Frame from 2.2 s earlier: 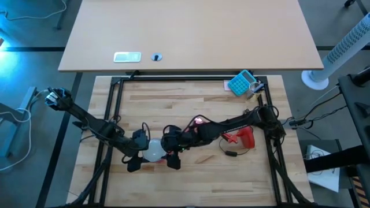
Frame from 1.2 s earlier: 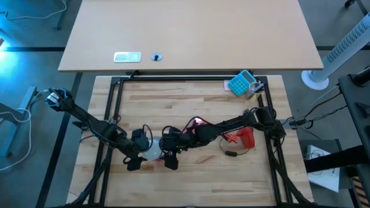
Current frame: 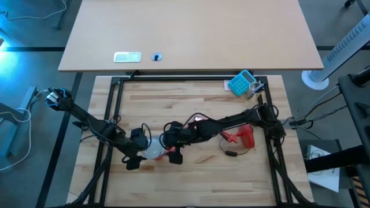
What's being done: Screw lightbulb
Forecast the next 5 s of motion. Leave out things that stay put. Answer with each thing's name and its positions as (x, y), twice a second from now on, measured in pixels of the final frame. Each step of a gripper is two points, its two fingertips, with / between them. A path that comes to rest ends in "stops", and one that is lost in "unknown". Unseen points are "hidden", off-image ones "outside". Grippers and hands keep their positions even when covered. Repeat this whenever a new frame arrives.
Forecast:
white lightbulb: (153, 147) (153, 147) (153, 147) (153, 147) (152, 146) (151, 145) (150, 143) (150, 142) (149, 140) (149, 138) (149, 136)
robot's left gripper: (148, 148)/(147, 158) (148, 148)/(147, 158) (148, 148)/(147, 158) (148, 148)/(147, 159) (147, 148)/(148, 158) (146, 148)/(148, 157) (143, 146)/(145, 155) (141, 142)/(144, 151) (141, 139)/(144, 149) (140, 136)/(143, 146) (140, 133)/(142, 143)
robot's right gripper: (164, 154)/(165, 139) (164, 143)/(167, 130) (164, 137)/(166, 129) (164, 134)/(166, 129) (159, 134)/(159, 133) (158, 136)/(158, 136) (156, 136)/(156, 136) (156, 135)/(156, 135) (155, 134)/(155, 134) stops

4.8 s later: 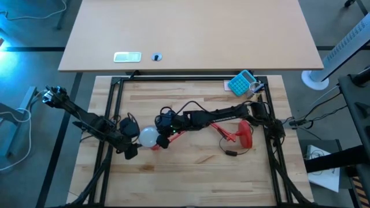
robot's left gripper: (141, 134)/(143, 144) (140, 132)/(142, 143) (138, 130)/(141, 140) (140, 133)/(141, 142) (140, 137)/(140, 139) (141, 135)/(141, 136) stops
robot's right gripper: (155, 132)/(156, 131) (156, 132)/(156, 132) (158, 131)/(158, 131) (159, 129)/(159, 128) (159, 128)/(159, 128) (158, 125)/(158, 125) (157, 125)/(158, 125) (158, 122)/(158, 122) (147, 133)/(148, 126) (142, 138)/(143, 130) (145, 136)/(147, 129)

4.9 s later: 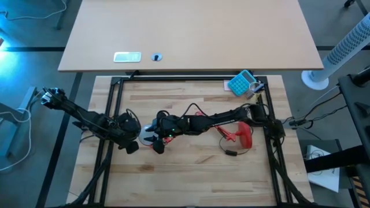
white lightbulb: (149, 135) (148, 136) (149, 144) (150, 148) stops
red desk lamp: (199, 132) (199, 133) (200, 137) (201, 139) (201, 140) (201, 140) (202, 140) (201, 138) stops
robot's left gripper: (140, 133)/(141, 134) (138, 131)/(139, 133) (137, 138)/(137, 140) (137, 156)/(137, 158) (145, 160)/(145, 162) (145, 157)/(145, 163) (145, 159)/(145, 161) (146, 157)/(146, 159) (143, 152)/(143, 157) (133, 152)/(133, 158) (140, 149)/(141, 156)
robot's right gripper: (144, 138)/(146, 131) (146, 135)/(148, 127) (146, 143)/(147, 135) (147, 150)/(147, 142) (148, 151)/(148, 143) (148, 153)/(148, 145) (147, 156)/(148, 148) (148, 157)/(147, 149) (146, 151)/(147, 143) stops

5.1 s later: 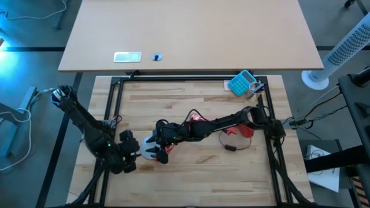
robot's right gripper: (146, 151)/(146, 143) (146, 150)/(147, 142) (147, 150)/(147, 142) (147, 151)/(148, 143) (148, 152)/(148, 144) (150, 153)/(150, 145) (158, 145)/(159, 137) (164, 136)/(167, 130) (165, 136)/(166, 135) (164, 136)/(164, 136) (163, 139)/(163, 139)

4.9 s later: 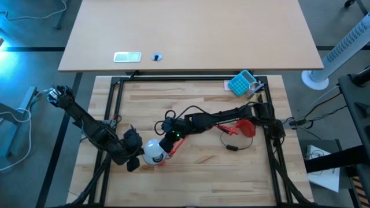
robot's left gripper: (146, 152)/(146, 152) (147, 148)/(147, 148) (146, 146)/(146, 146) (138, 154)/(138, 154) (145, 161)/(145, 161) (146, 156)/(146, 156) (147, 148)/(147, 148) (140, 146)/(140, 146) (144, 155)/(144, 155) (139, 149)/(139, 149) (135, 145)/(135, 145)
robot's right gripper: (163, 139)/(163, 139) (163, 140)/(163, 140) (164, 147)/(164, 147) (166, 140)/(166, 140) (158, 138)/(158, 138) (159, 144)/(159, 144) (163, 150)/(163, 150) (165, 138)/(165, 138) (157, 133)/(157, 133) (158, 144)/(158, 144) (163, 140)/(163, 140)

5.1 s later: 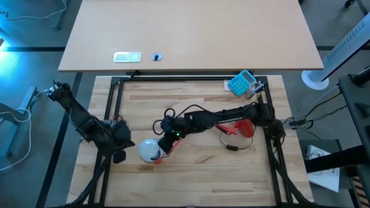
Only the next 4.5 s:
robot's left gripper: (135, 145)/(135, 145) (138, 153)/(138, 153) (141, 156)/(141, 156) (142, 153)/(142, 153) (144, 144)/(144, 144) (134, 141)/(134, 141) (138, 160)/(138, 160) (142, 162)/(142, 162) (143, 150)/(143, 150) (138, 146)/(138, 146)
robot's right gripper: (163, 139)/(163, 139) (163, 133)/(163, 133) (156, 134)/(156, 134) (157, 141)/(157, 141) (161, 146)/(161, 146) (162, 143)/(162, 143) (160, 139)/(160, 139) (159, 139)/(159, 139) (162, 148)/(162, 148) (166, 152)/(166, 152)

